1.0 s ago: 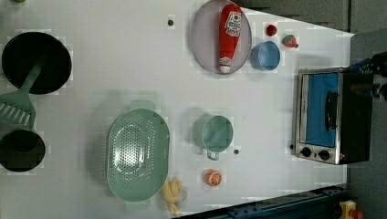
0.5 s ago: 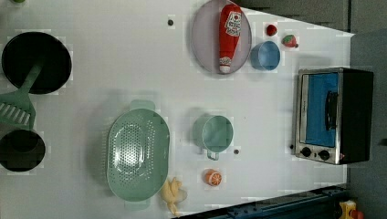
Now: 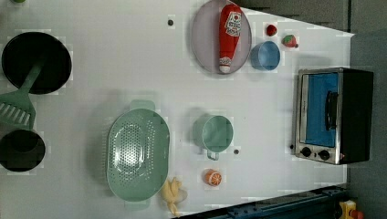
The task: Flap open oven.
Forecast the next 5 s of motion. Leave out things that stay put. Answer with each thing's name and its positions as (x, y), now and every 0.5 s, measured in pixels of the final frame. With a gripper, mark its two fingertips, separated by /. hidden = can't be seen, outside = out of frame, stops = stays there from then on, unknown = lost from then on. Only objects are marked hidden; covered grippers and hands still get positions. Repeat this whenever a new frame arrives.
blue oven door with black handle: (321, 109) (321, 109) (321, 109) (321, 109) (321, 109) (321, 109) (320, 109) (315, 109) (301, 109) (290, 108) (289, 108)
robot gripper: outside outside (369, 128)/(367, 126) (364, 113)/(362, 111) (336, 114)/(338, 112) (329, 113)/(332, 111) (325, 110)/(328, 109) (314, 108)/(316, 106) (289, 107)/(290, 105) (276, 109)/(273, 106) (276, 109)/(269, 106)

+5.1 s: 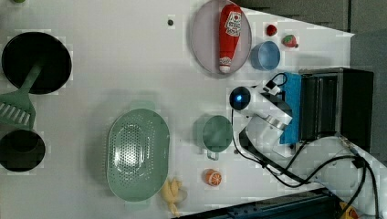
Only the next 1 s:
robot gripper: (276, 109)/(268, 106) (267, 95)/(258, 90) (294, 83)/(289, 78)

